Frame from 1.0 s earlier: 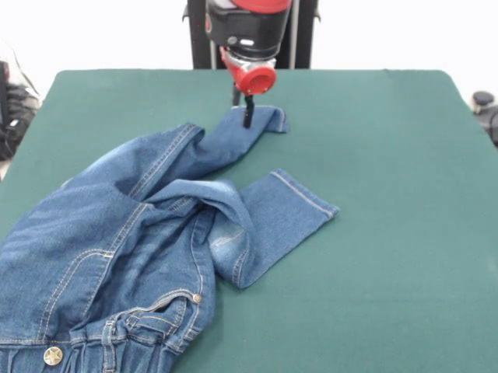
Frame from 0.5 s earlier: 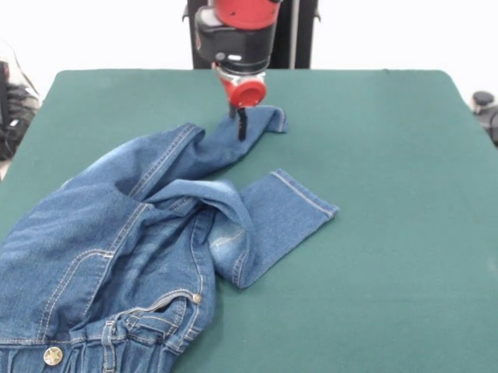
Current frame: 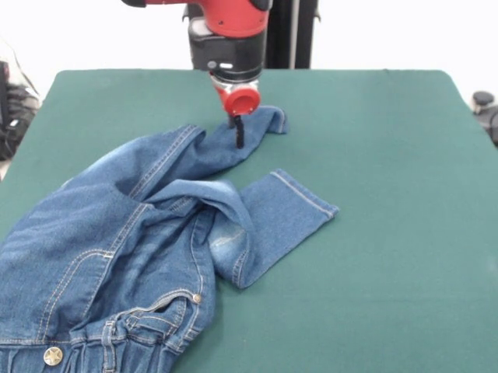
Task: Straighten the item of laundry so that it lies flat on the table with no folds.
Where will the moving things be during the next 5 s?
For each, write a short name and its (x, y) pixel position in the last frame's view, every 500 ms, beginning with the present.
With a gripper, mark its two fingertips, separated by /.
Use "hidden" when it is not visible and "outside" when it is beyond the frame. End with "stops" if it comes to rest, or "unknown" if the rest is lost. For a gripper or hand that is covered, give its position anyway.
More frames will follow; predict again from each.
robot gripper: (240, 148)/(231, 128) (240, 148)/(231, 128) (240, 148)/(231, 128) (240, 148)/(231, 128) (240, 148)/(231, 128) (240, 148)/(231, 128) (240, 146)/(233, 131) (240, 142)/(237, 137) (241, 142)/(238, 137) (243, 127)/(240, 122) (234, 110)/(232, 105)

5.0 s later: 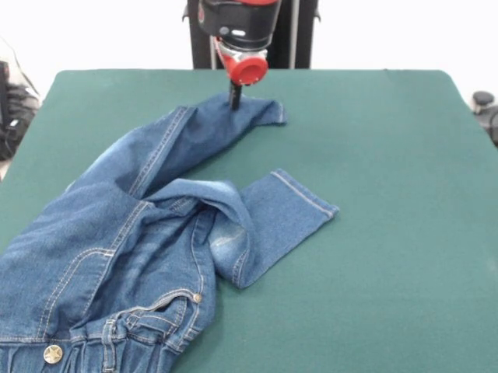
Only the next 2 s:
robot gripper: (234, 110)/(232, 105) (224, 100)/(222, 96) (215, 82)/(212, 77) (211, 64)/(209, 59) (205, 61)/(202, 57)

